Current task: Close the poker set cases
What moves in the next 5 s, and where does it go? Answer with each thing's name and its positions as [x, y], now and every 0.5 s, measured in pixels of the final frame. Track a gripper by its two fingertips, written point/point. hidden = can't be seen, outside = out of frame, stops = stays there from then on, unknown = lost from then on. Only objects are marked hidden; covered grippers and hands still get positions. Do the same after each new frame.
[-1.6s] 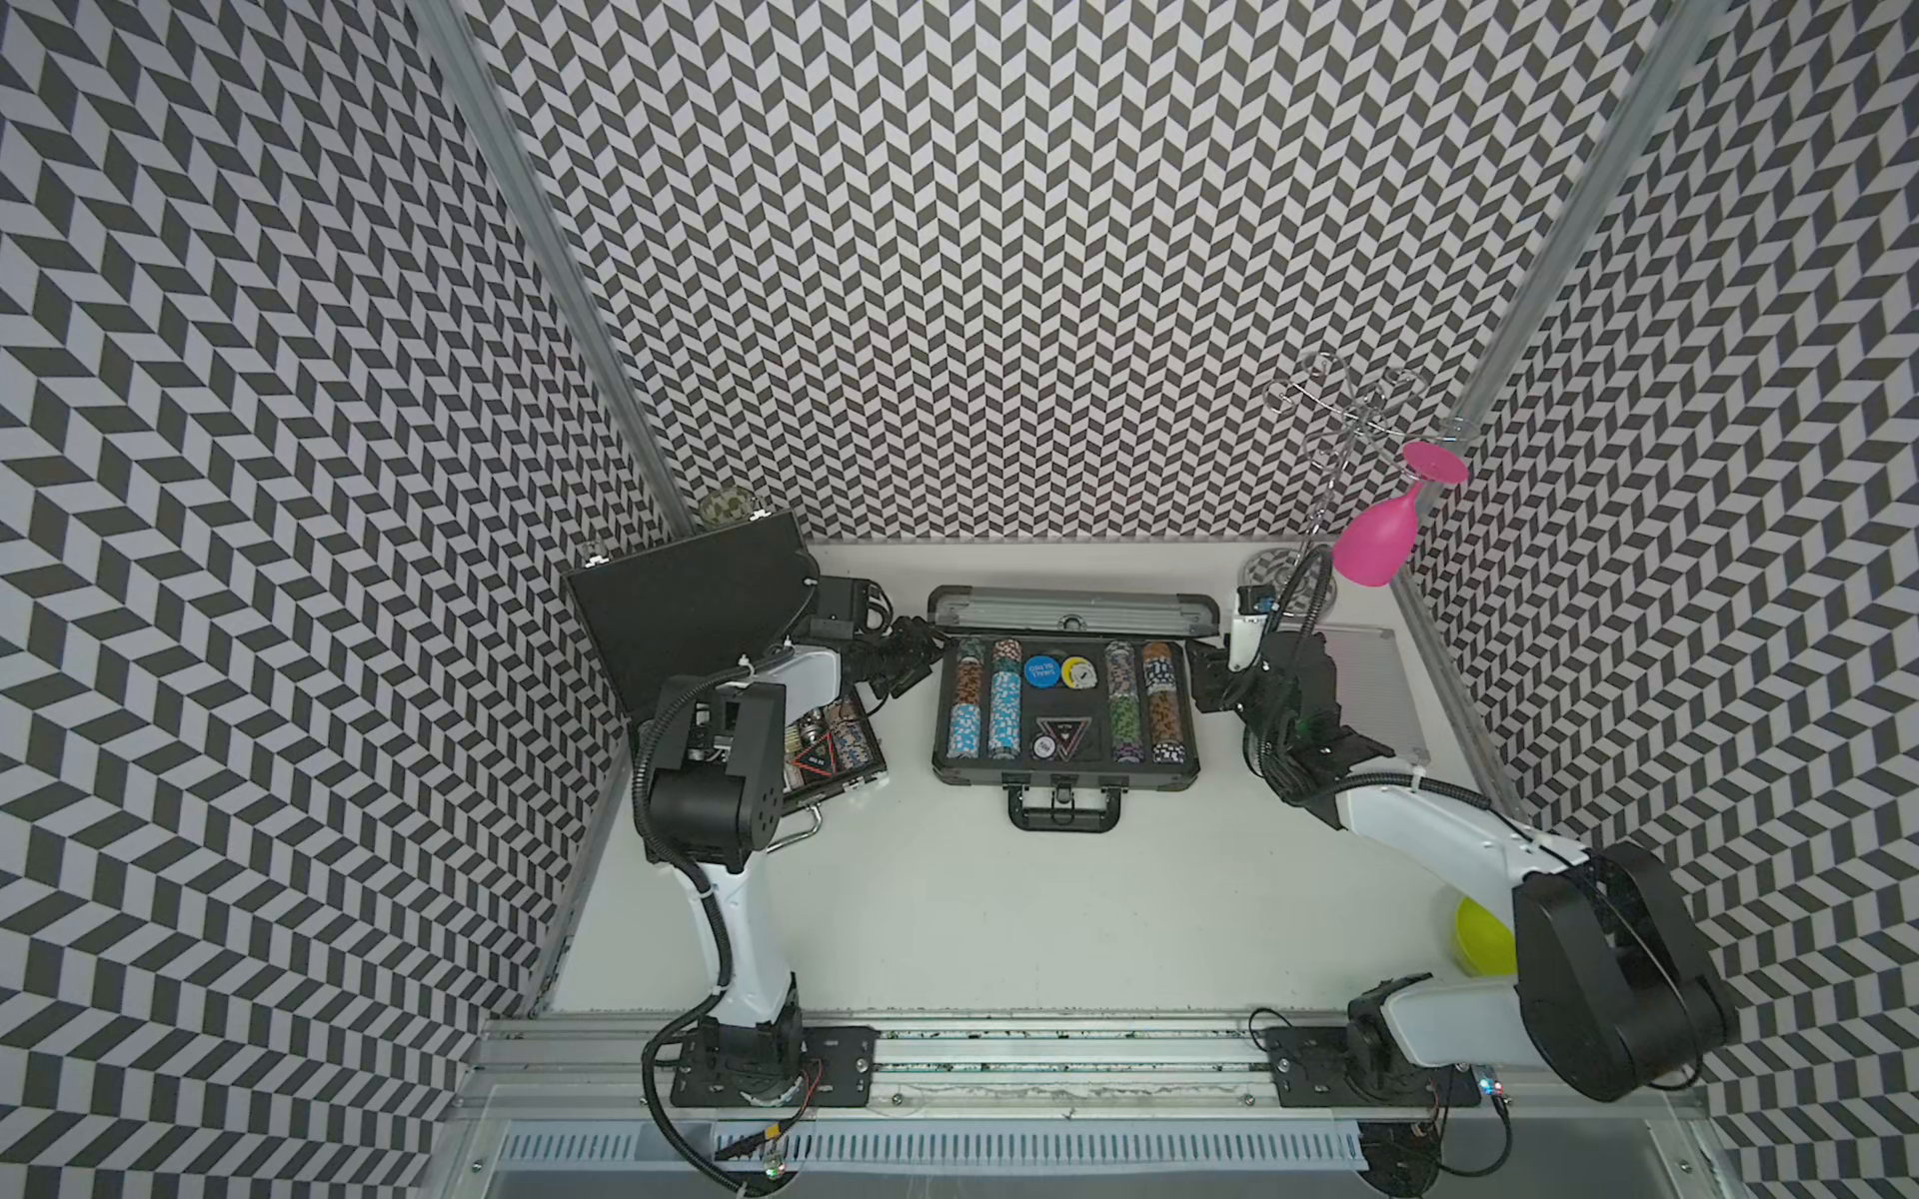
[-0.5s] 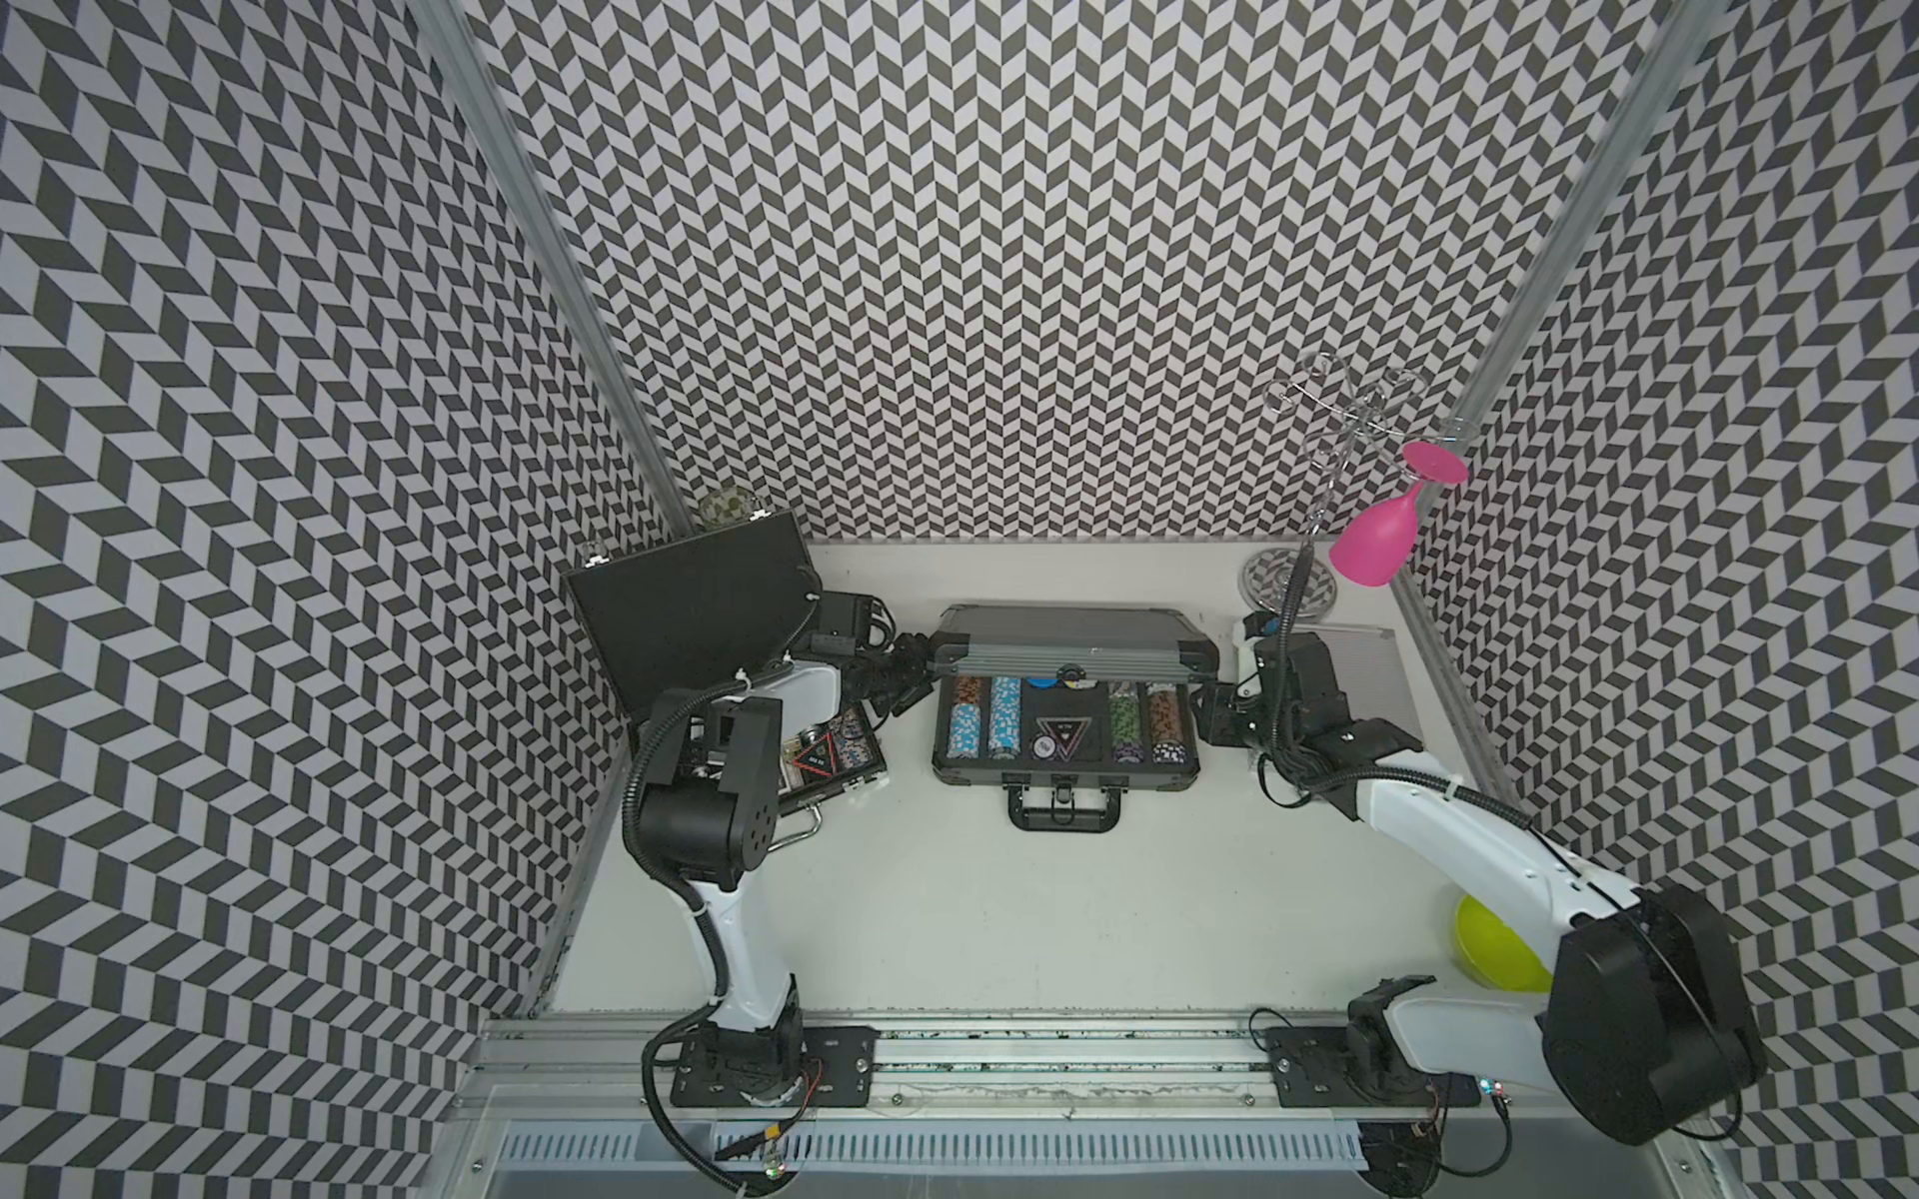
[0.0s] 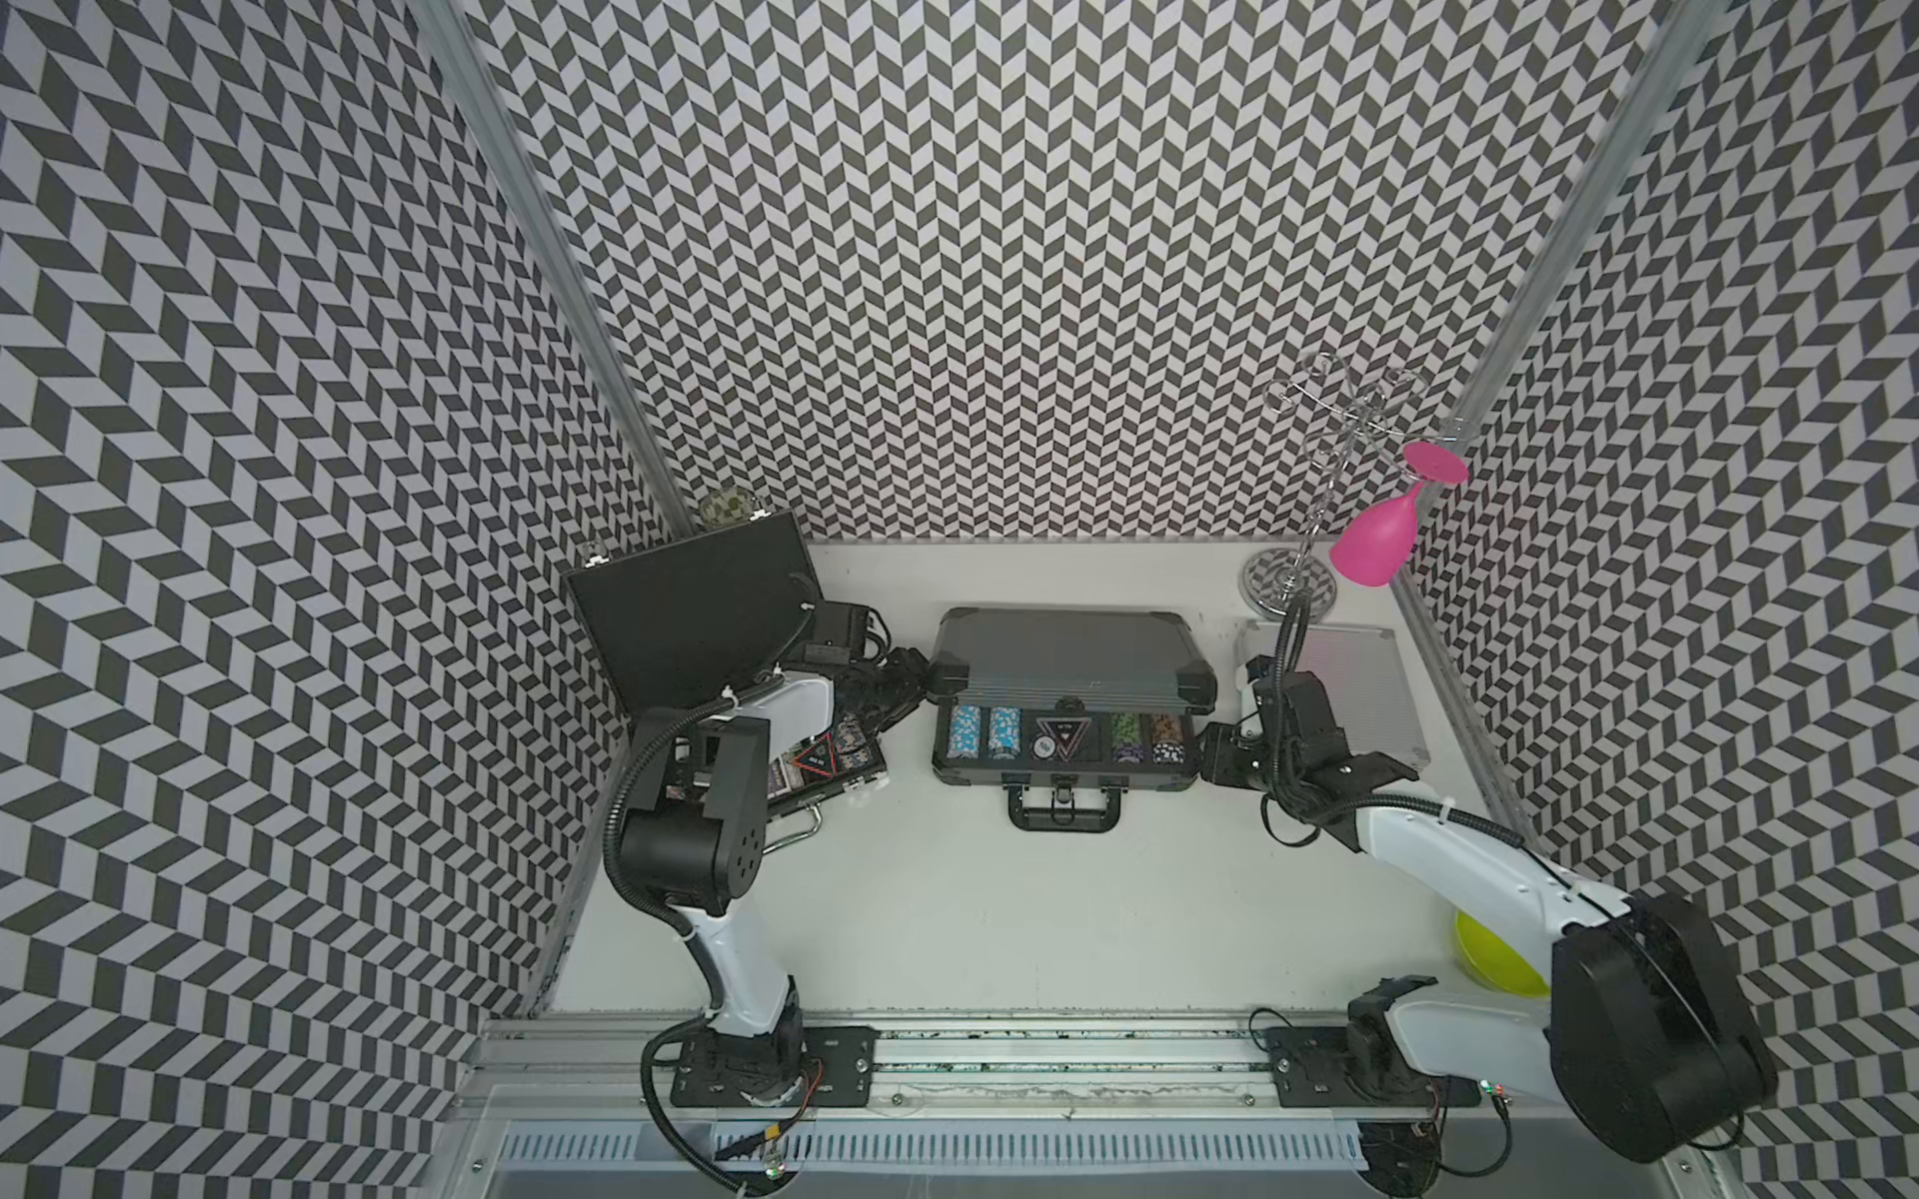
robot's left gripper: [920, 701]/[948, 678] [884, 675]/[919, 655] [944, 674]/[982, 666] [947, 677]/[986, 670] [959, 682]/[994, 680] [1047, 707]/[1066, 708] [1060, 713]/[1066, 713] [1073, 728]/[1074, 728] stops
robot's right gripper: [1193, 742]/[1229, 747] [1199, 770]/[1236, 775] [1213, 750]/[1250, 757] [1157, 679]/[1192, 681] [1108, 716]/[1127, 715] [1111, 712]/[1127, 712] [1111, 698]/[1124, 698] [1103, 707]/[1113, 707] [1121, 736]/[1141, 738] [1090, 807]/[1118, 810] [1057, 808]/[1086, 814]

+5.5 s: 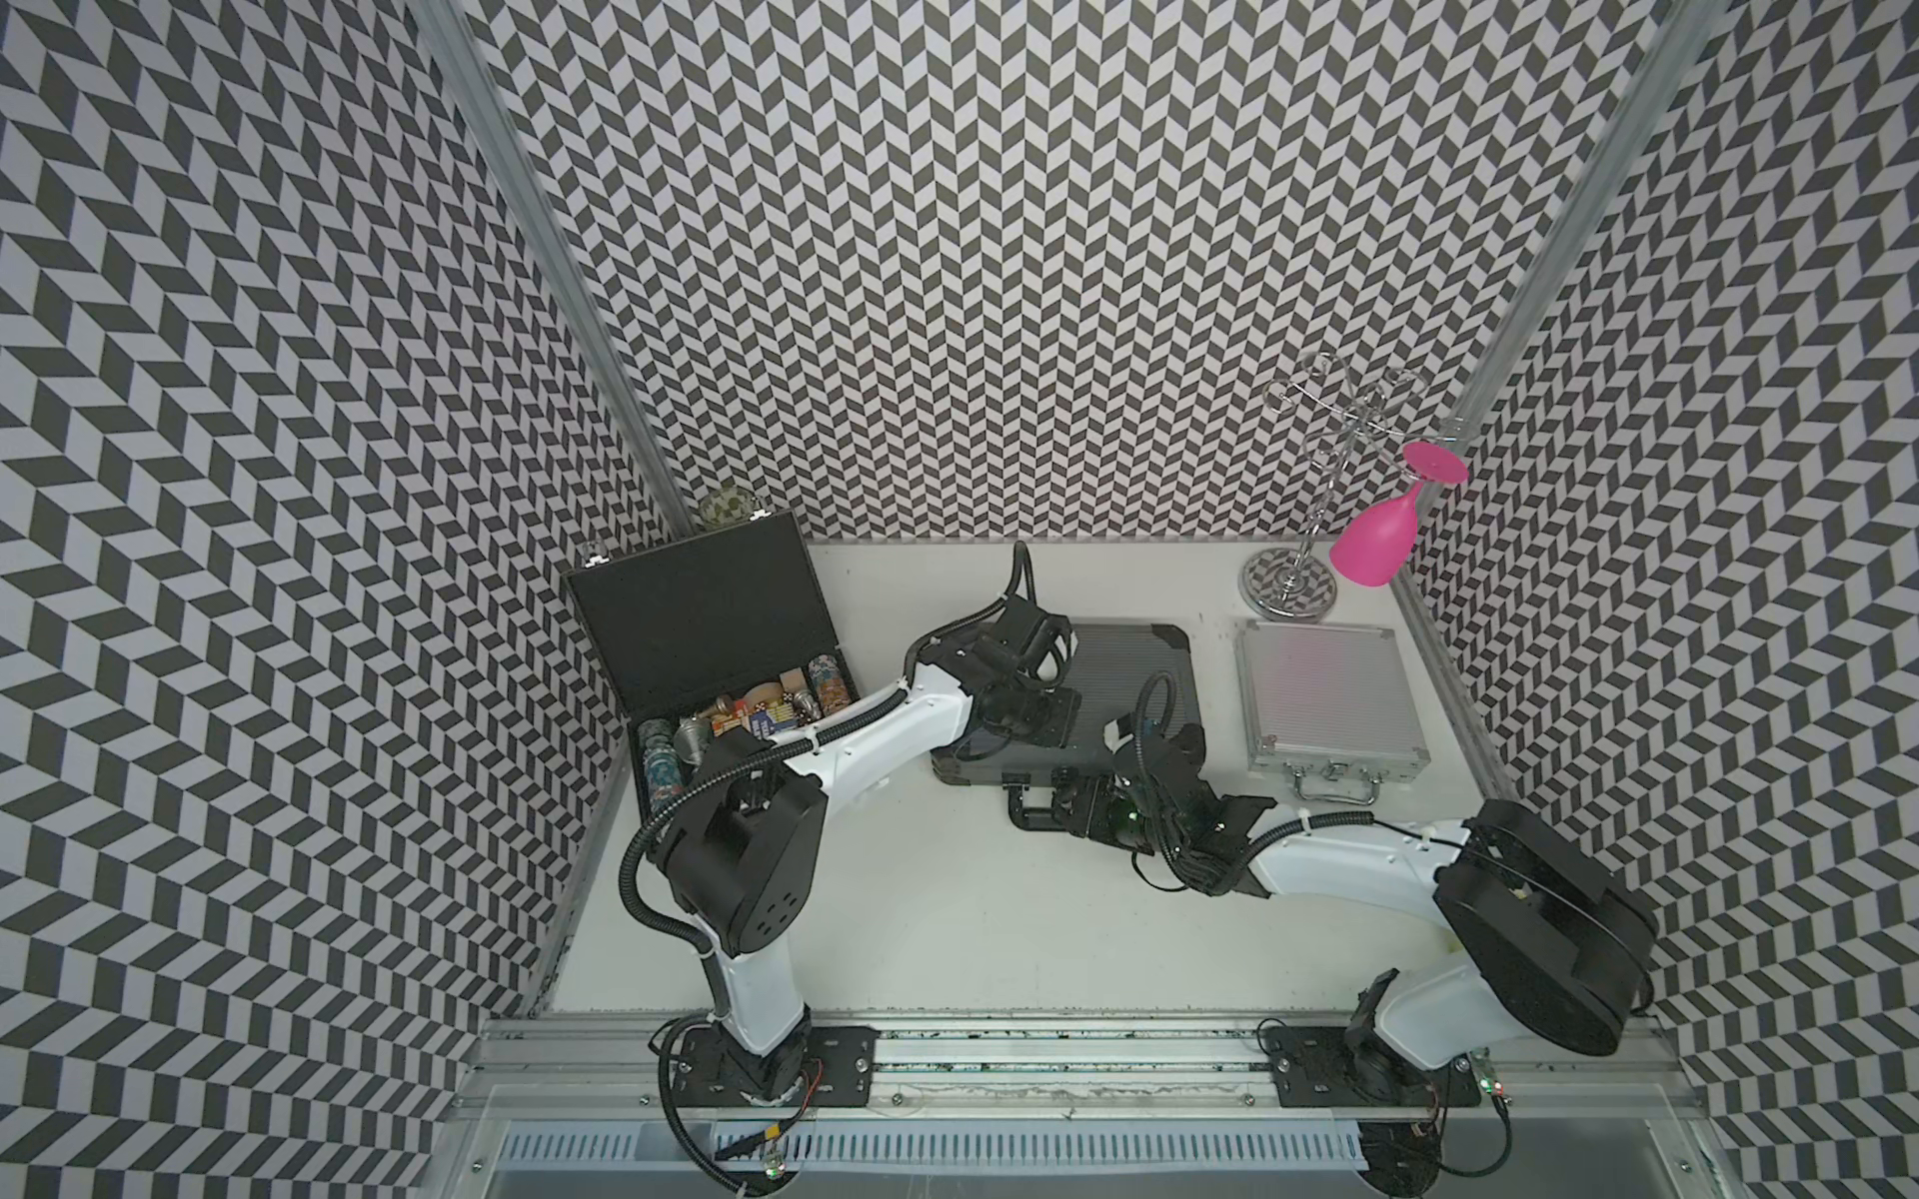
robot's right gripper: [1052, 801]/[1082, 810] [1032, 794]/[1065, 806] [1040, 789]/[1076, 802] [1043, 799]/[1083, 810] [1030, 792]/[1068, 803] [1023, 776]/[1056, 793] [1032, 748]/[1064, 765] [1042, 784]/[1081, 796] stops

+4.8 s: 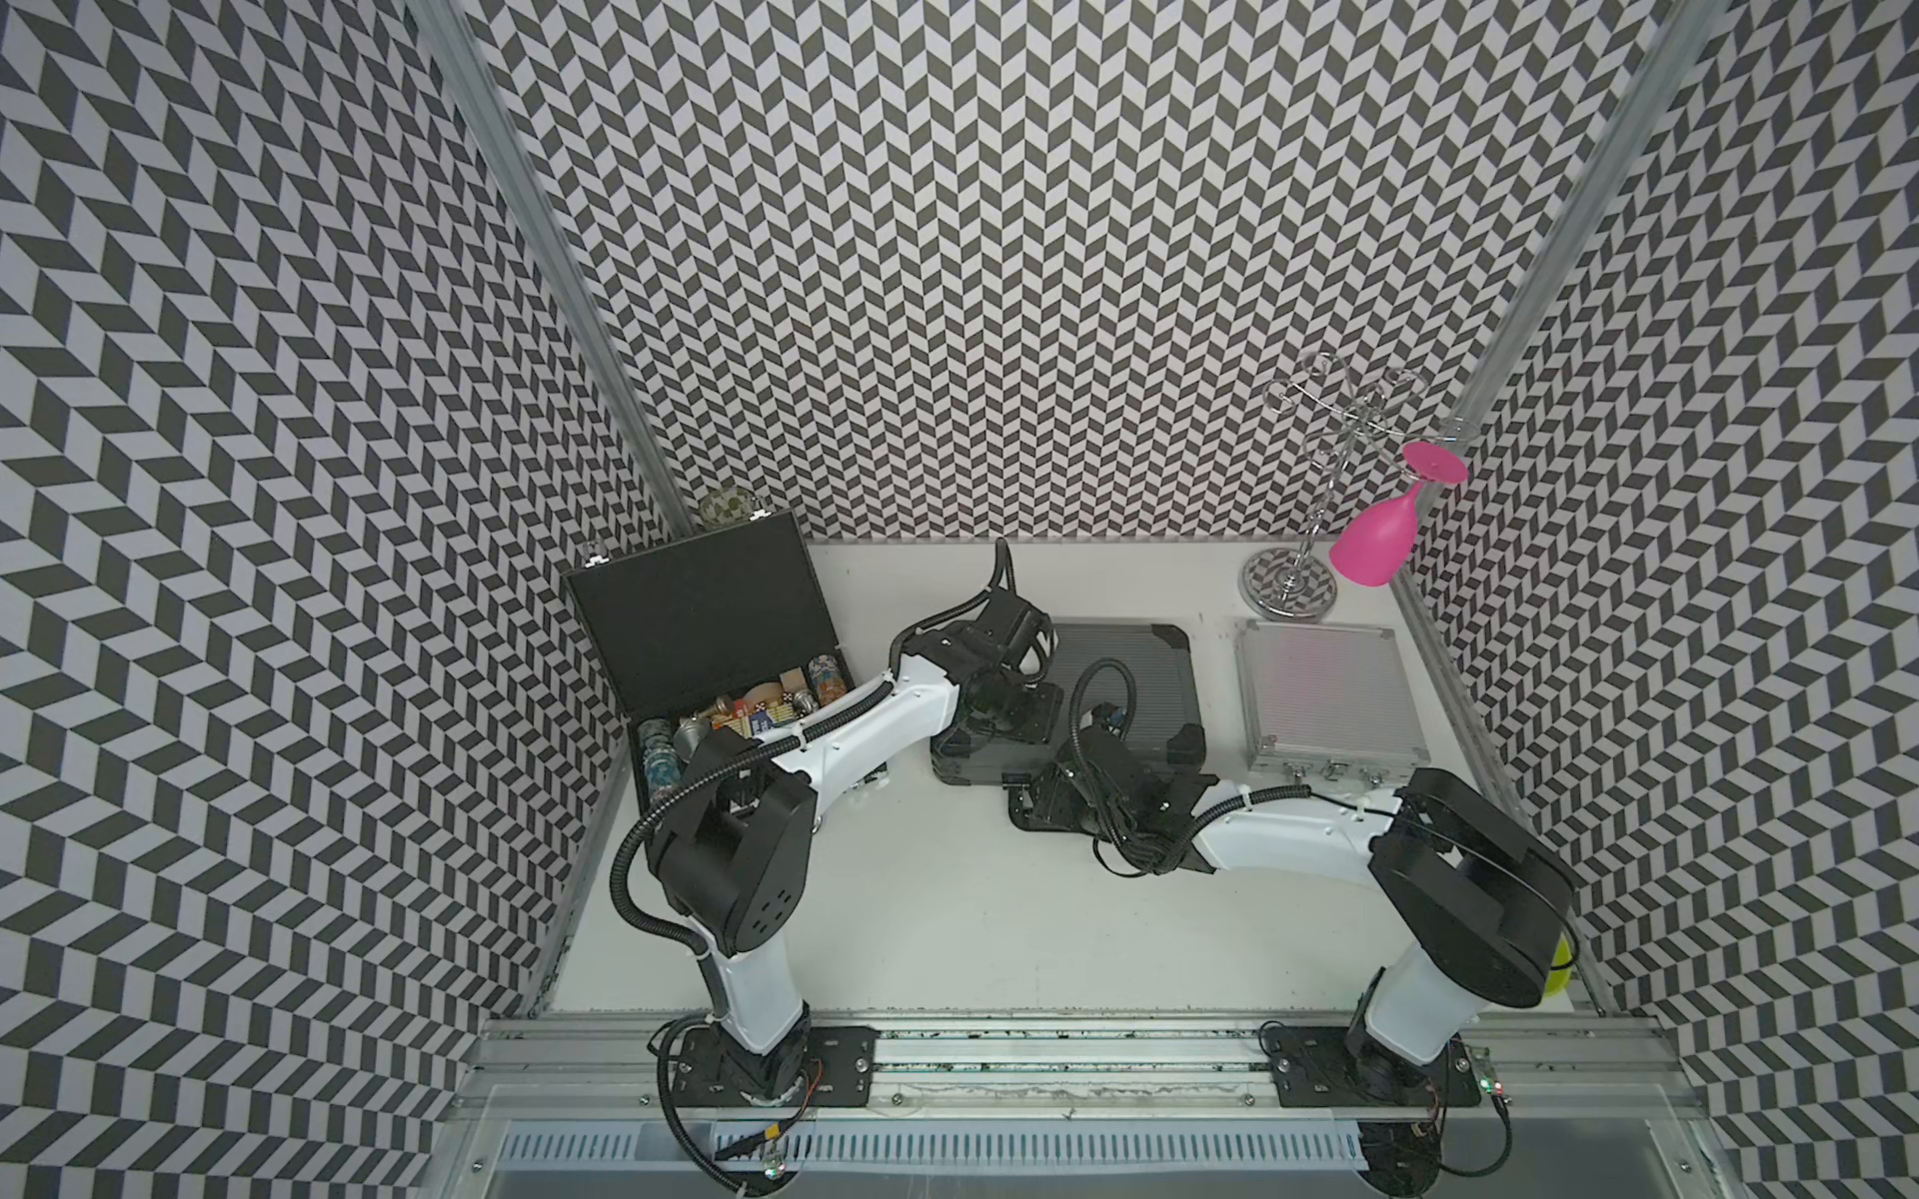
robot's right gripper: [1028, 789]/[1067, 801] [1030, 787]/[1068, 802] [1034, 772]/[1069, 791] [1037, 766]/[1071, 786] [1042, 746]/[1074, 766] [1043, 747]/[1074, 765] [1037, 753]/[1068, 771] [1048, 760]/[1080, 779] [1065, 756]/[1099, 775] [1098, 812]/[1137, 827] [1086, 809]/[1125, 822]

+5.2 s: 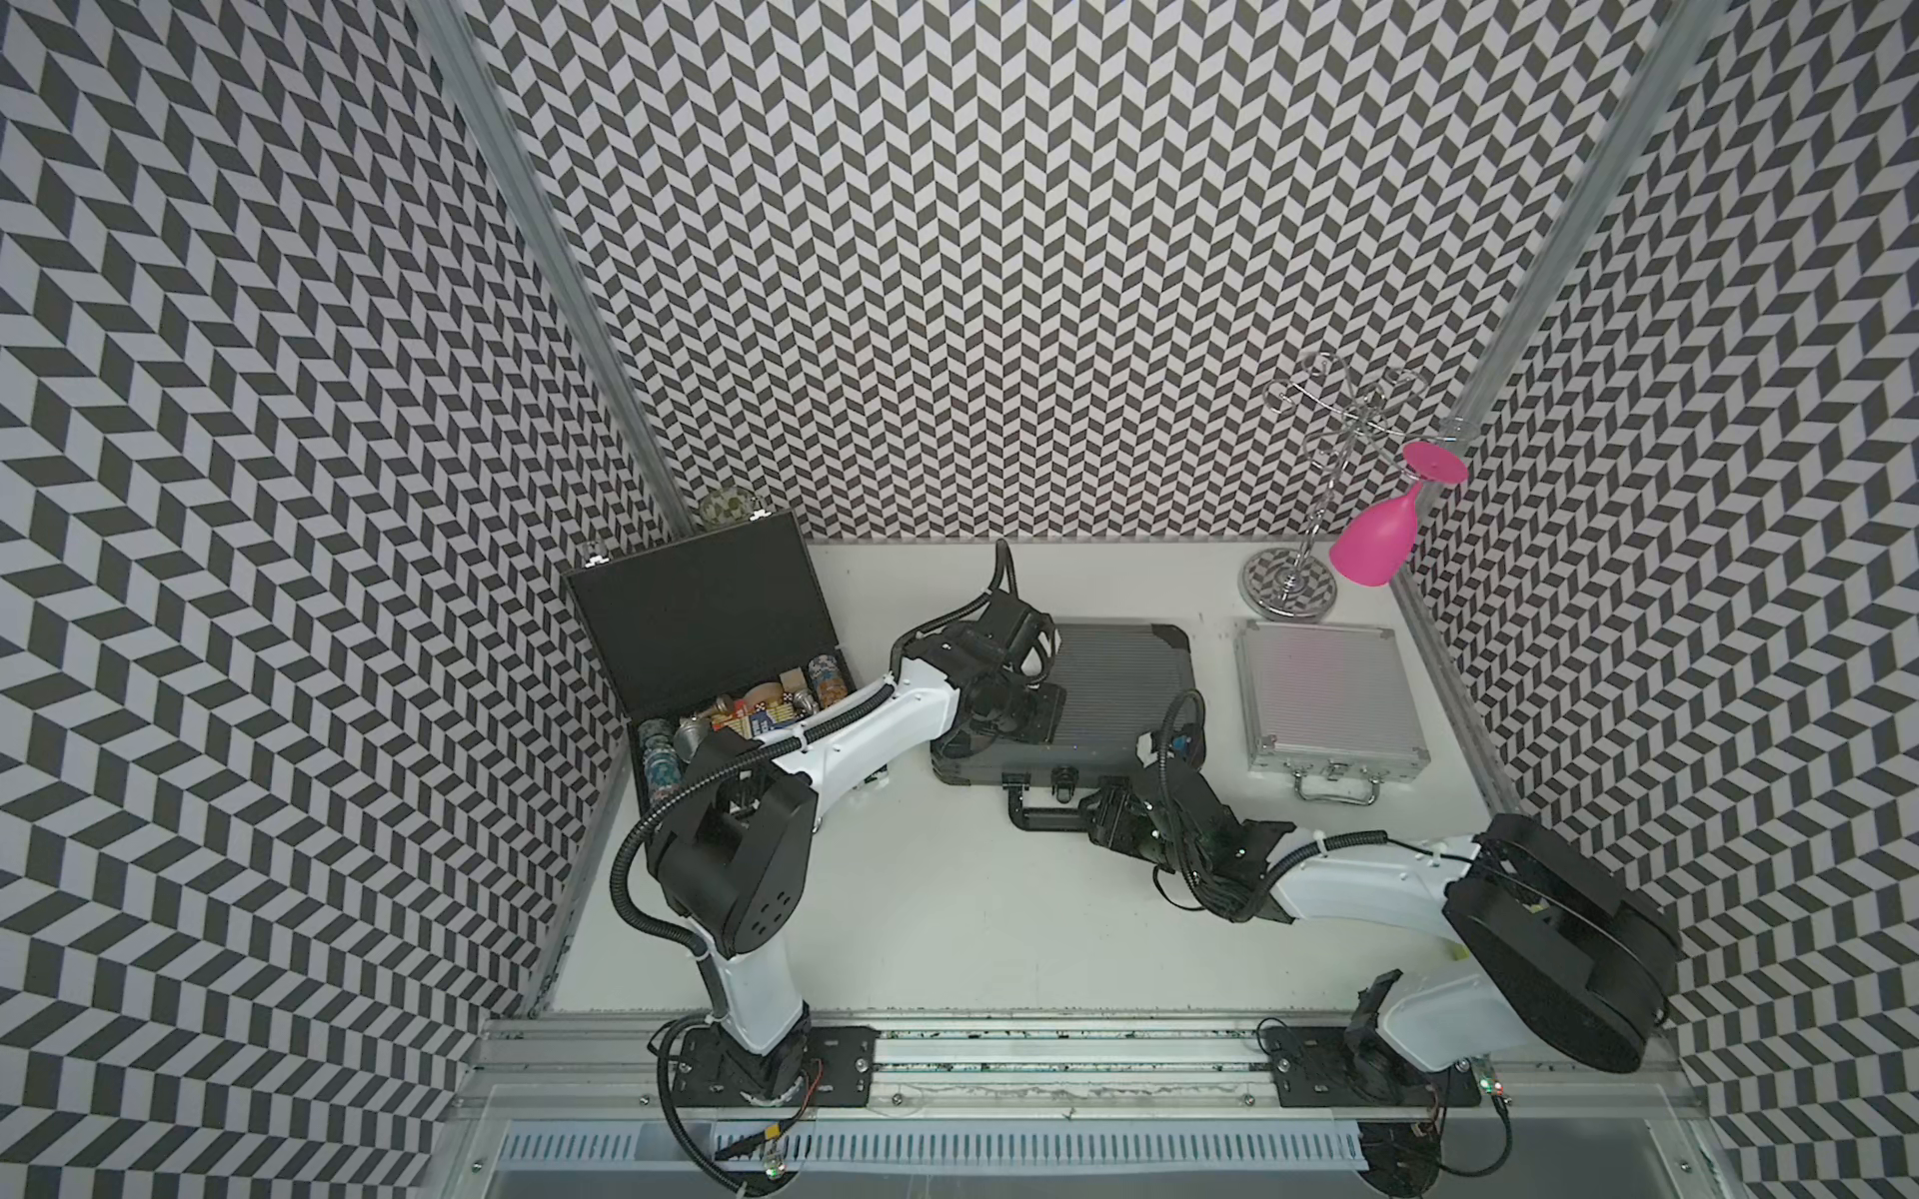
robot's right gripper: [1080, 805]/[1117, 817] [1079, 805]/[1114, 818] [1078, 786]/[1111, 802] [1078, 785]/[1111, 801] [1059, 746]/[1086, 761] [1054, 773]/[1073, 782] [1063, 801]/[1074, 806] [1055, 802]/[1069, 815] [1086, 832]/[1097, 846] [1074, 831]/[1080, 848] [1064, 812]/[1068, 826]

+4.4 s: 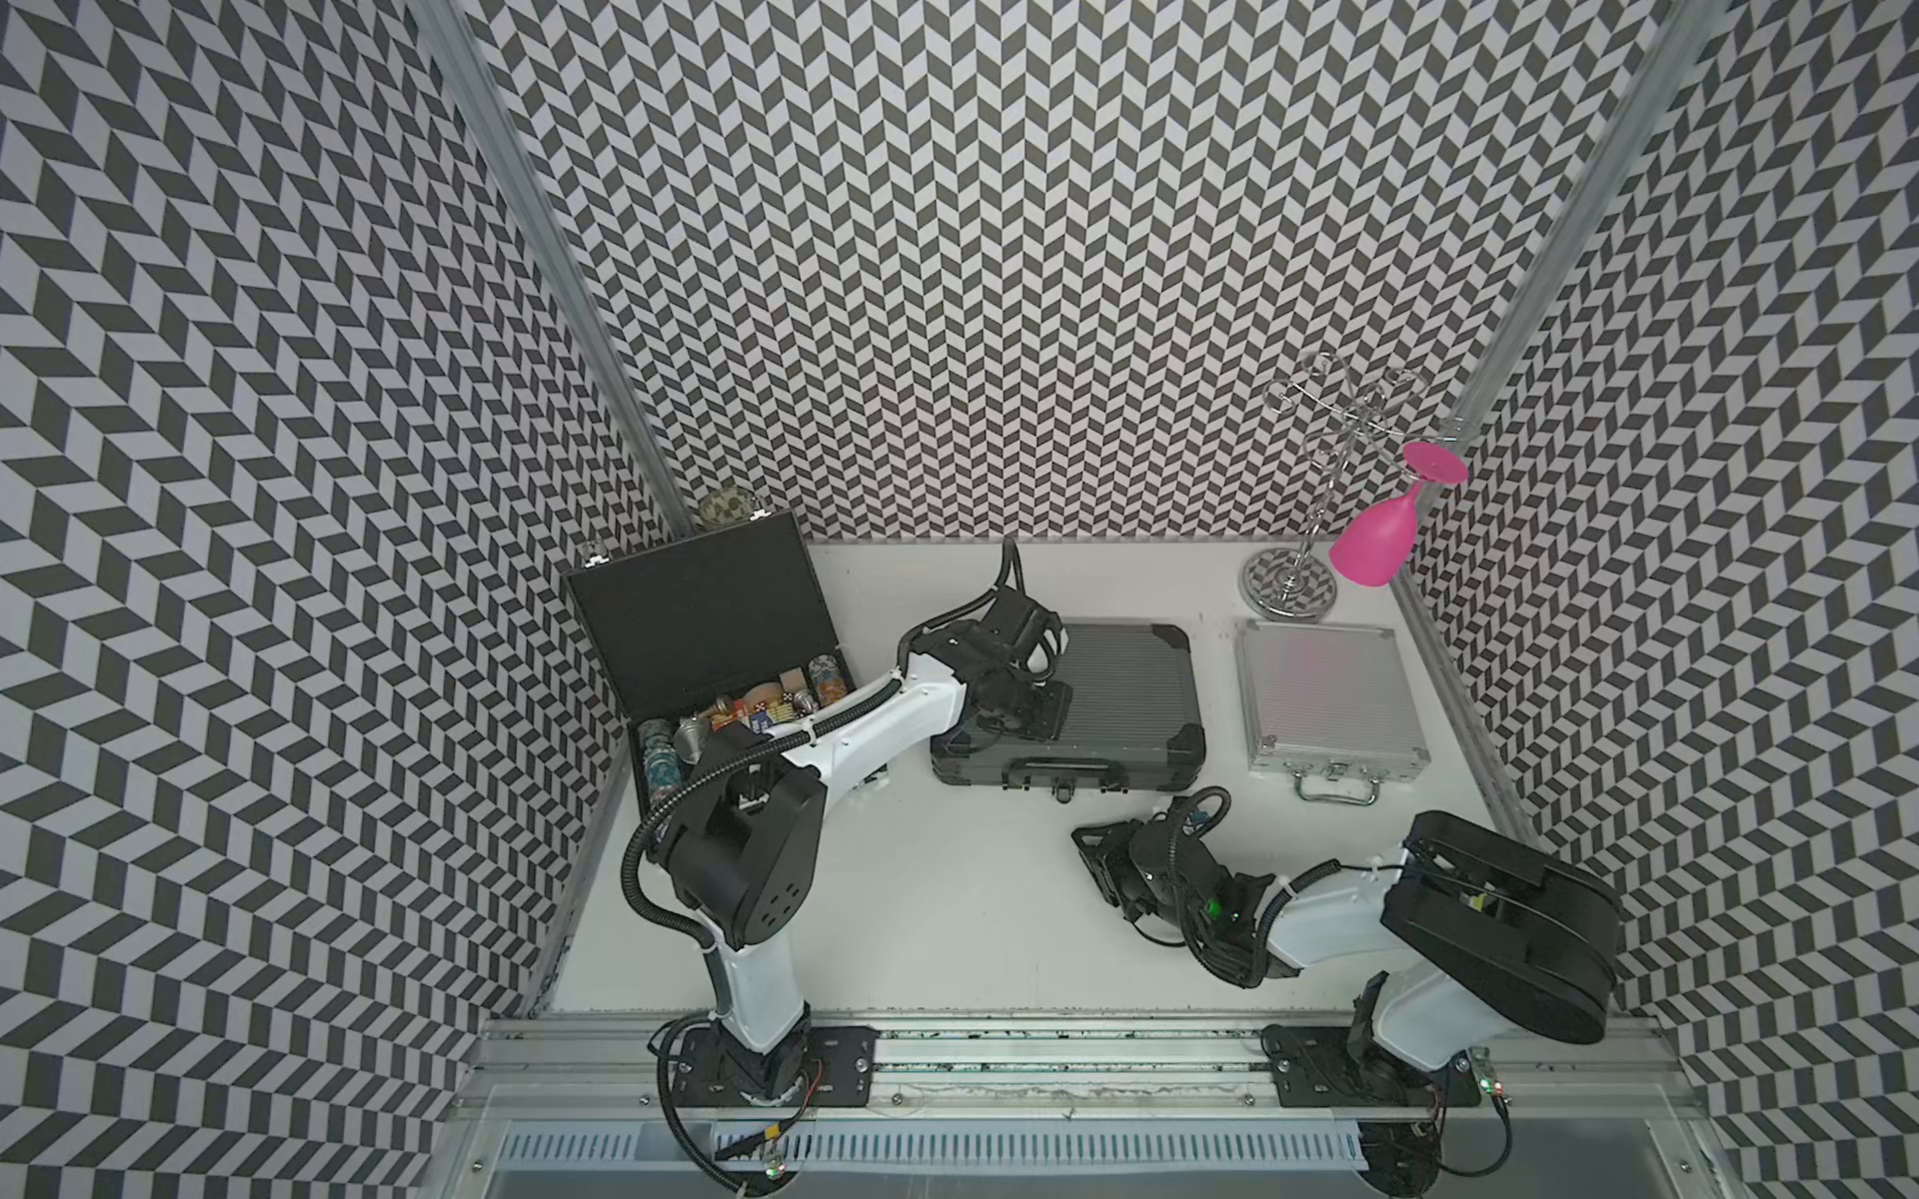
robot's right gripper: [1074, 833]/[1081, 849] [1068, 813]/[1071, 827] [1062, 805]/[1064, 818] [1062, 800]/[1062, 807] [1061, 795]/[1061, 804] [1083, 796]/[1082, 812] [1096, 801]/[1100, 814] [1066, 790]/[1072, 810] [1055, 791]/[1060, 810] [1050, 799]/[1053, 809] [1066, 791]/[1069, 803]

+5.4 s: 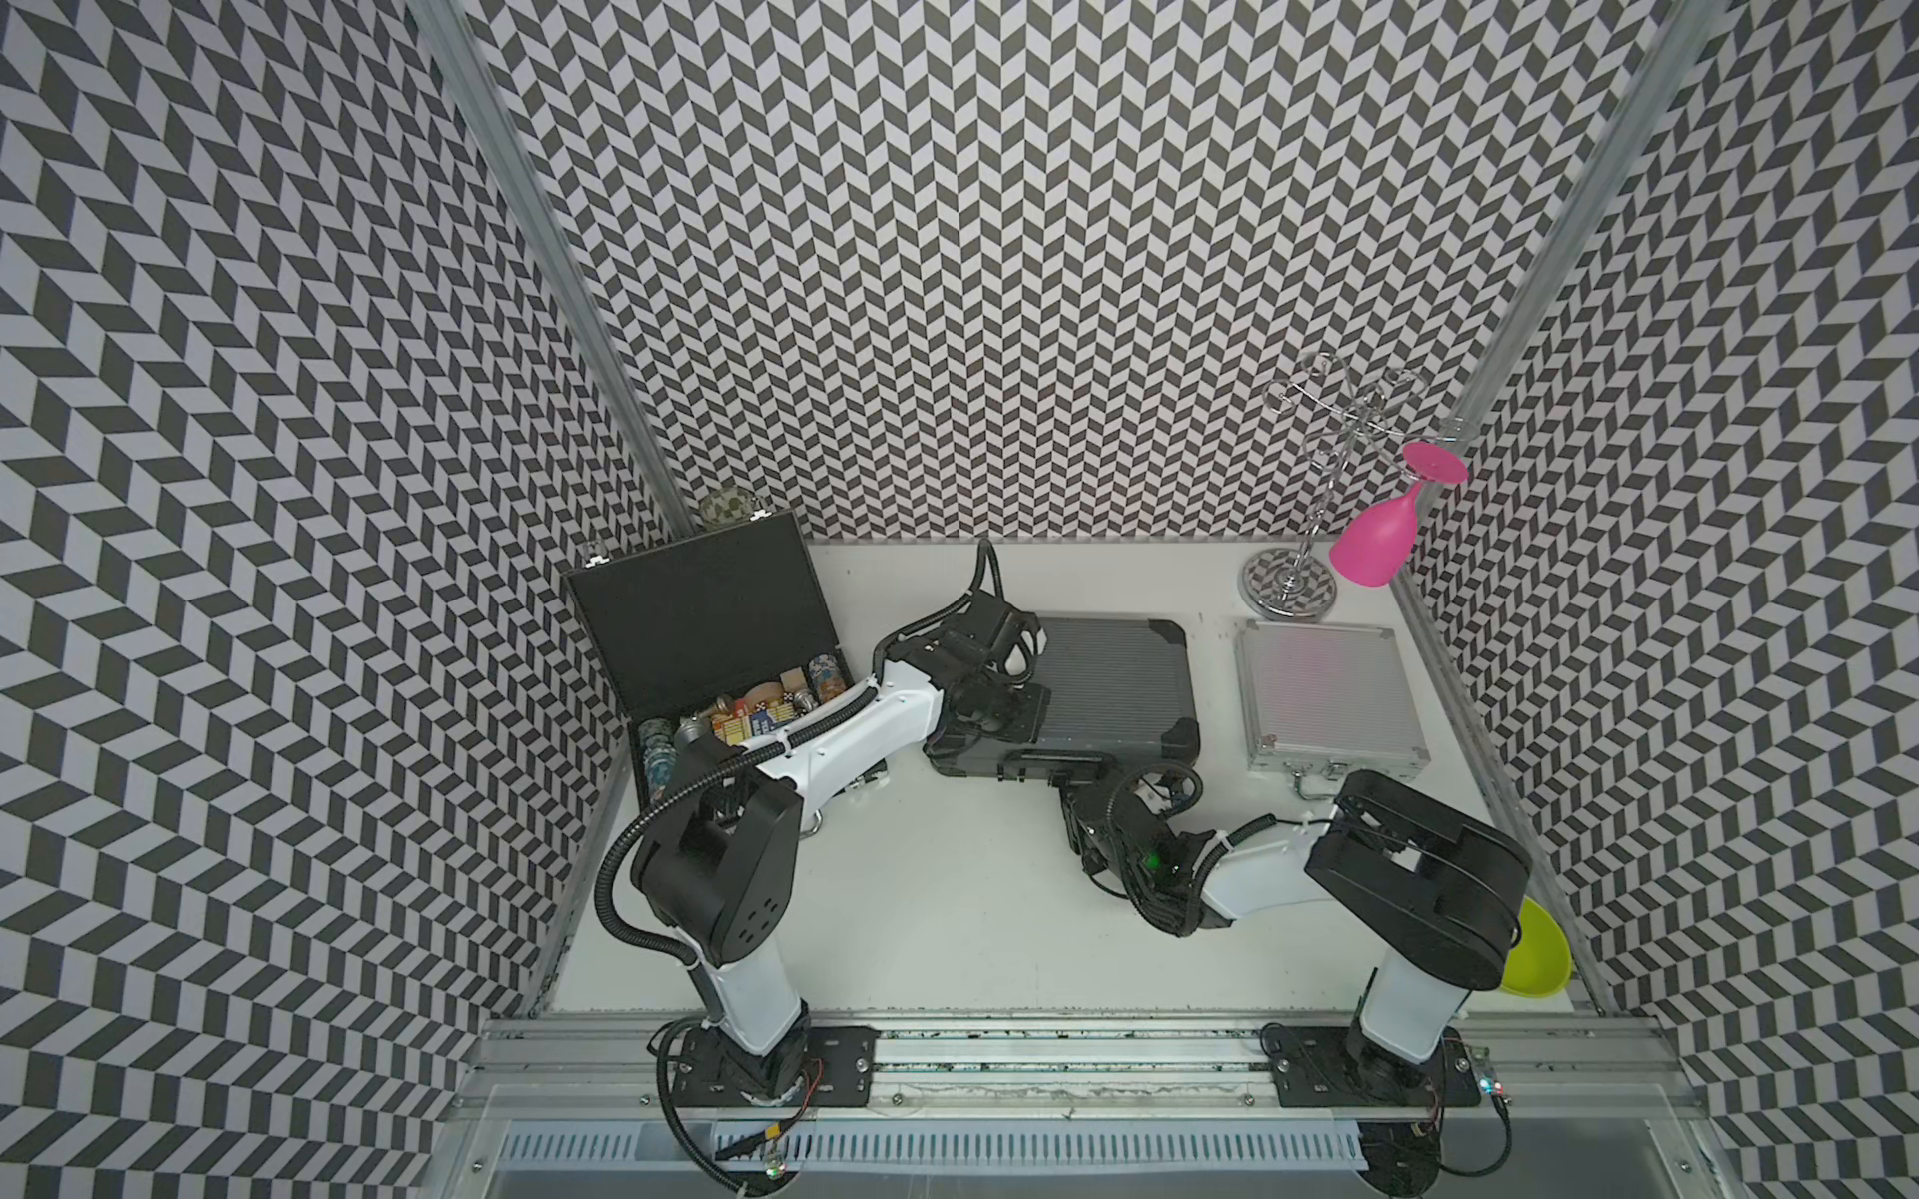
robot's left gripper: [1036, 725]/[1037, 725] [1033, 722]/[1034, 722] [1032, 721]/[1033, 722] [1031, 721]/[1032, 721] [1028, 719]/[1028, 719] [1025, 718]/[1025, 718] [1024, 718]/[1025, 718] [1023, 715]/[1024, 715] [1016, 710]/[1017, 710] [998, 708]/[999, 708] [978, 769]/[978, 769]
robot's right gripper: [1065, 787]/[1067, 801] [1059, 784]/[1061, 798] [1096, 798]/[1101, 814] [1092, 689]/[1104, 695] [1057, 671]/[1070, 672] [1043, 697]/[1065, 695] [1051, 712]/[1089, 688] [1047, 759]/[1082, 709] [1060, 761]/[1091, 708] [1062, 760]/[1084, 717] [1059, 759]/[1077, 721]

